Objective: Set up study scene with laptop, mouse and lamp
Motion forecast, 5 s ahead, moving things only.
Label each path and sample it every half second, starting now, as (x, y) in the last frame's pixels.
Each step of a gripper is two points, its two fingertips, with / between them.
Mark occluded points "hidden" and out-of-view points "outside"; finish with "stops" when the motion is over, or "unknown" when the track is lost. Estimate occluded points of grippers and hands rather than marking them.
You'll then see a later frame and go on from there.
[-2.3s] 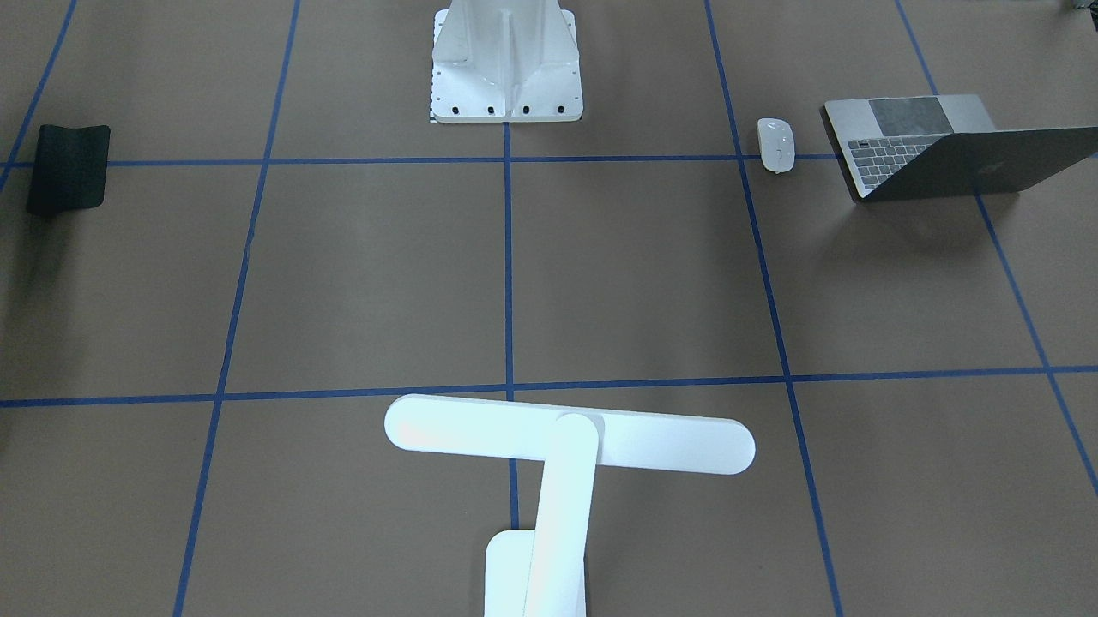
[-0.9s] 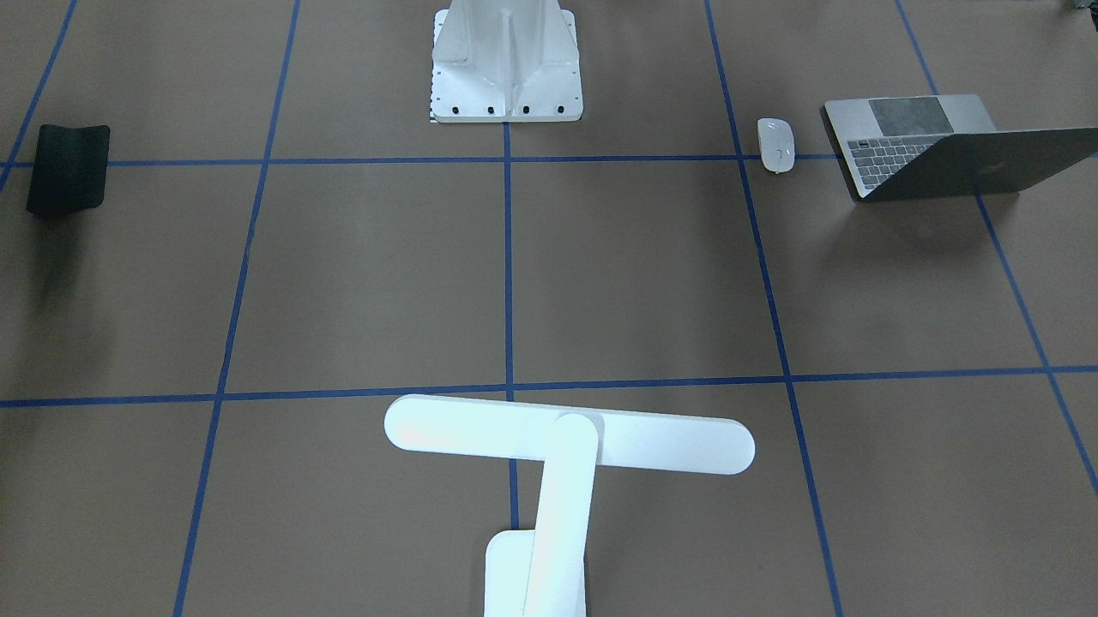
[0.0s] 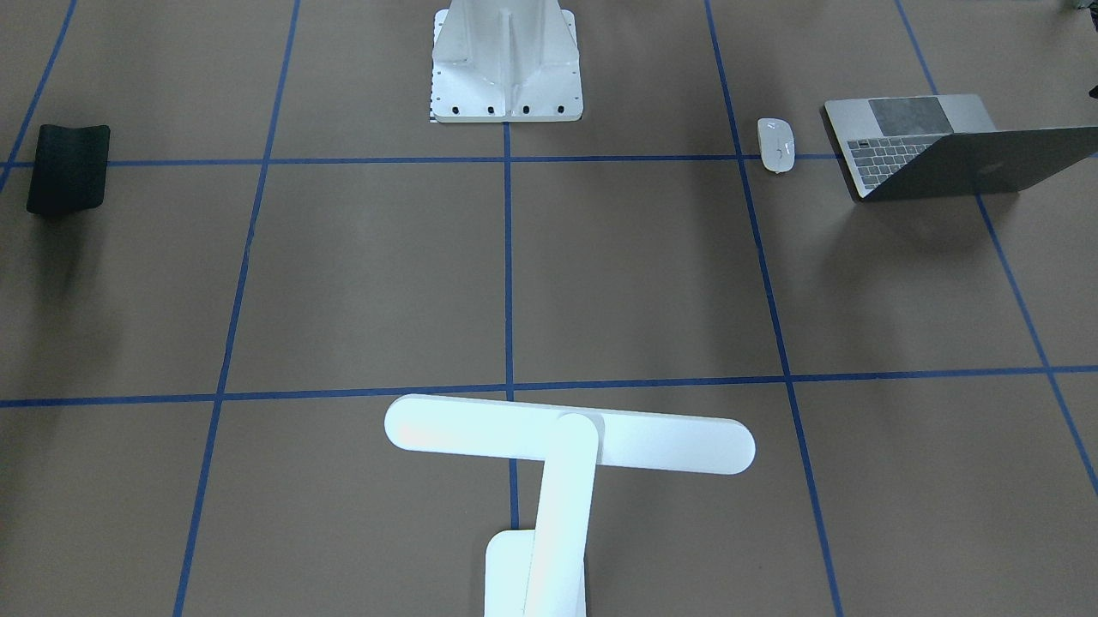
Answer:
grey laptop: (947, 151) (947, 151) (947, 150) (947, 150) (947, 149) (949, 154) (946, 165) (943, 177) (938, 197) (929, 224) (878, 245)
robot's left gripper: (1091, 100)/outside (1065, 105)/(1085, 153) (1047, 117)/(1061, 165) (1013, 133)/(1025, 180) (1000, 142)/(1010, 179) (998, 162)/(999, 166) (979, 157)/(980, 160) (973, 166)/(974, 169) (968, 200)/(969, 204) (960, 224)/(961, 228) (921, 238)/(922, 243)

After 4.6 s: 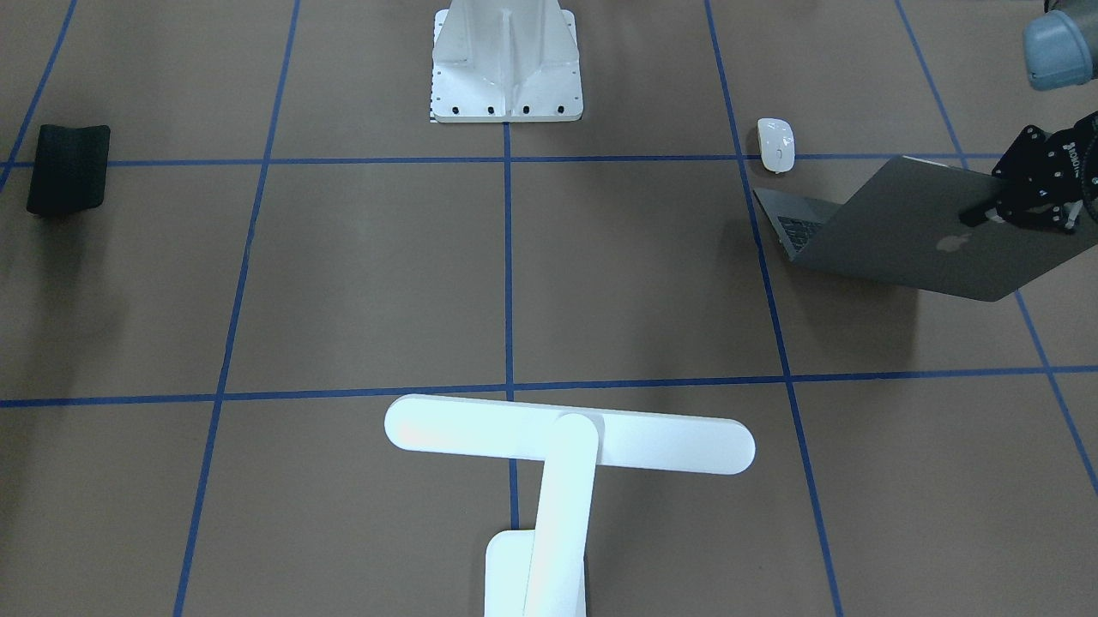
grey laptop: (928, 228) (870, 248) (811, 268) (712, 291) (646, 310) (634, 343) (628, 385) (600, 398) (571, 411) (566, 420) (562, 429)
robot's left gripper: (958, 226)/(959, 230) (911, 241)/(912, 246) (800, 259)/(801, 264) (692, 269)/(692, 274) (623, 303)/(624, 308) (623, 340)/(624, 345) (619, 391)/(620, 396) (598, 416)/(598, 421) (560, 410)/(561, 415) (553, 425)/(554, 429) (554, 438)/(554, 442)

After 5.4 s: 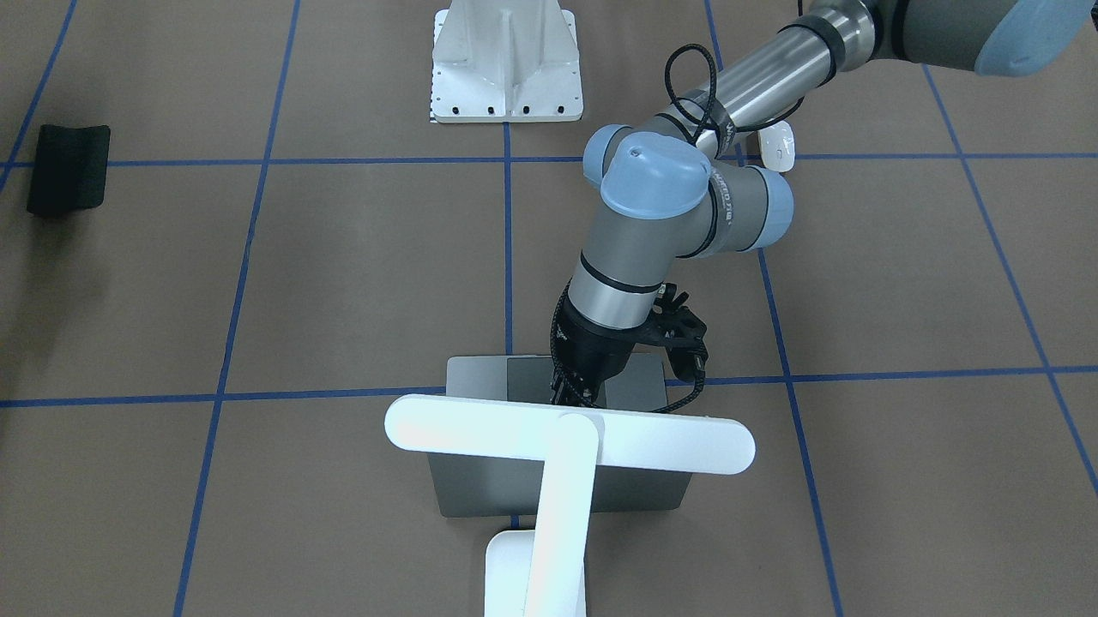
robot's left gripper: (554, 435)/(555, 449) (564, 398)/(567, 427) (613, 320)/(617, 344) (704, 271)/(692, 289) (819, 268)/(792, 279) (928, 259)/(896, 263) stops
robot's right gripper: outside outside outside outside outside (10, 254)/outside (48, 209)/(2, 221) (66, 195)/(25, 210) (74, 188)/(36, 204) (76, 186)/(39, 203) (78, 187)/(49, 200)

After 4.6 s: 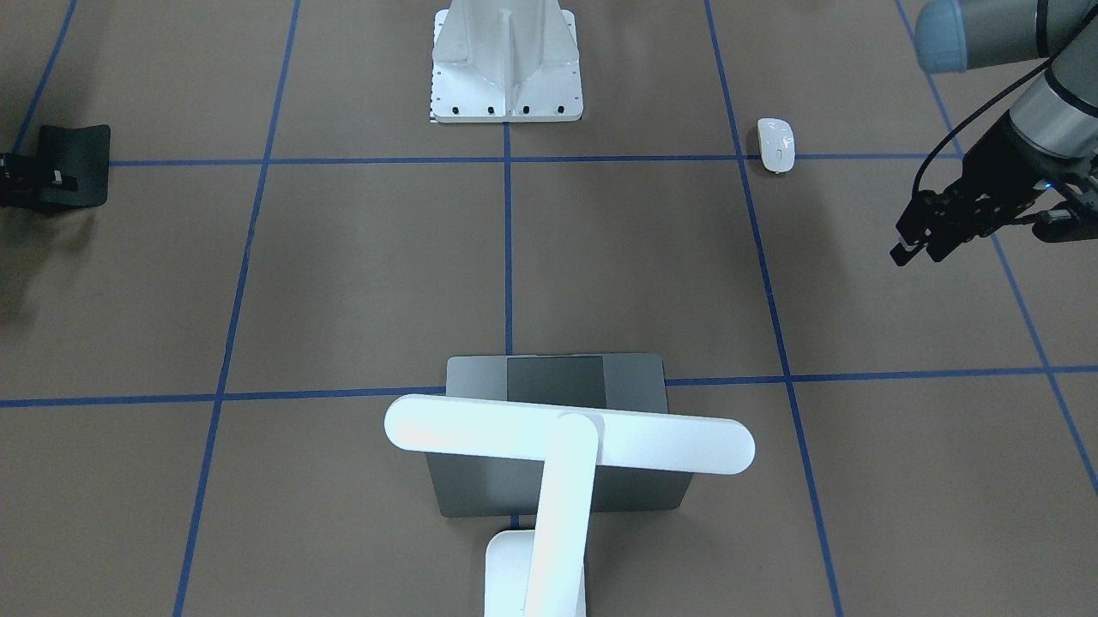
black mouse pad: (72, 166) (80, 162) (91, 160) (117, 175) (143, 191) (173, 219) (205, 253) (243, 267) (278, 279) (296, 304) (326, 334)
robot's right gripper: (76, 186)/(40, 203) (78, 188)/(51, 200) (69, 194)/(68, 195) (76, 196)/(75, 197) (115, 208)/(114, 209) (150, 233)/(149, 233) (180, 263)/(179, 263) (225, 288)/(224, 288) (255, 304)/(254, 304) (264, 330)/(262, 330) (297, 362)/(295, 361)

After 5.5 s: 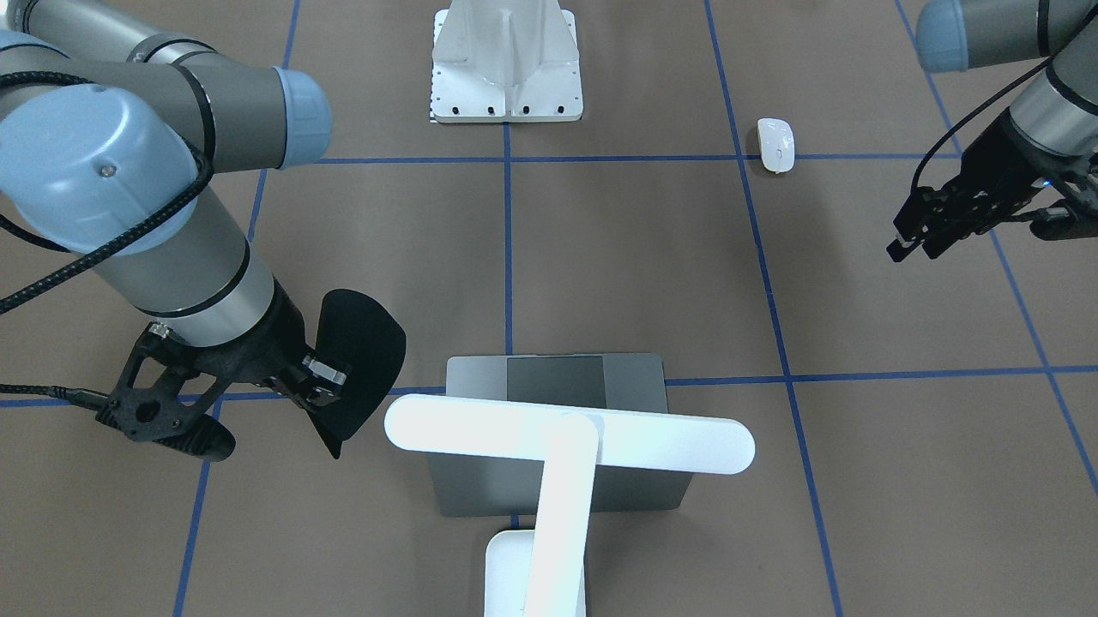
black mouse pad: (357, 365) (362, 394) (367, 420) stops
robot's left gripper: (926, 254)/(893, 256) (926, 253)/(892, 256) (939, 247)/(901, 252) (952, 217)/(898, 228) (912, 201)/(858, 210) (888, 190)/(834, 194) (849, 181)/(796, 181) (811, 162)/(761, 161) (812, 148)/(763, 144) (804, 142)/(756, 138) (799, 143)/(753, 140)
robot's right gripper: (307, 404)/(304, 403) (324, 422)/(255, 404) (296, 404)/(215, 388) (290, 365)/(212, 354) (265, 329)/(190, 323) (156, 289)/(79, 294) (42, 270)/outside outside outside stops

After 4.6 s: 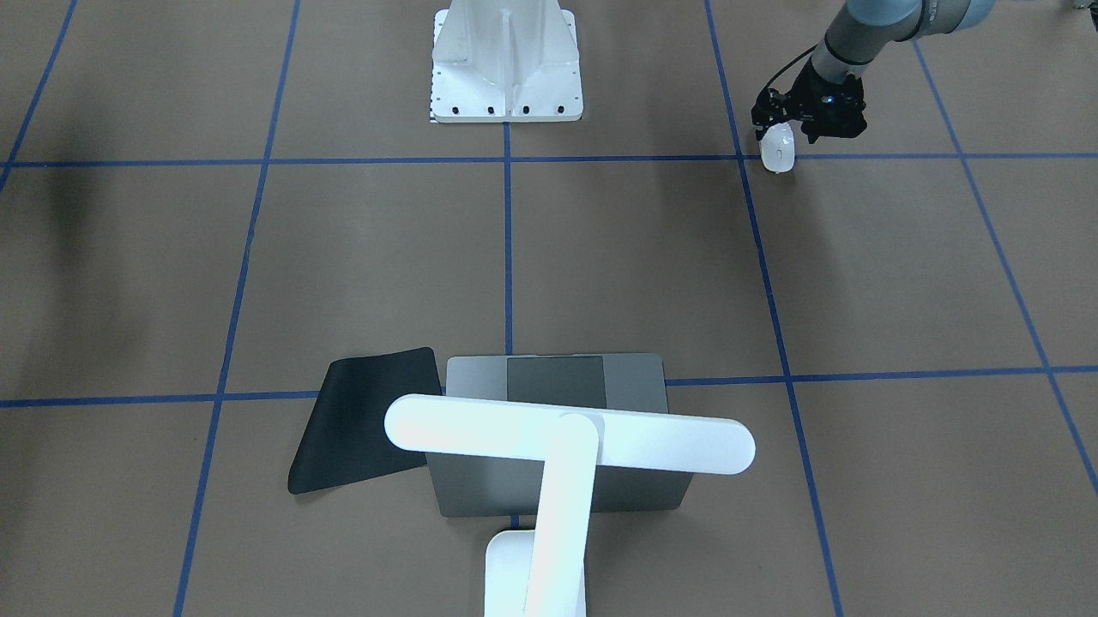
white computer mouse: (776, 144) (776, 145) (777, 146) (746, 155) (704, 169) (641, 195) (577, 223) (511, 260) (445, 298) (405, 326) (403, 340)
robot's left gripper: (803, 142)/(755, 138) (799, 143)/(753, 140) (789, 145)/(758, 143) (763, 144)/(732, 139) (717, 171)/(686, 163) (648, 191)/(611, 184) (589, 224)/(549, 219) (519, 261)/(477, 260) (441, 300)/(397, 302) (418, 333)/(373, 335) (420, 344)/(377, 346)

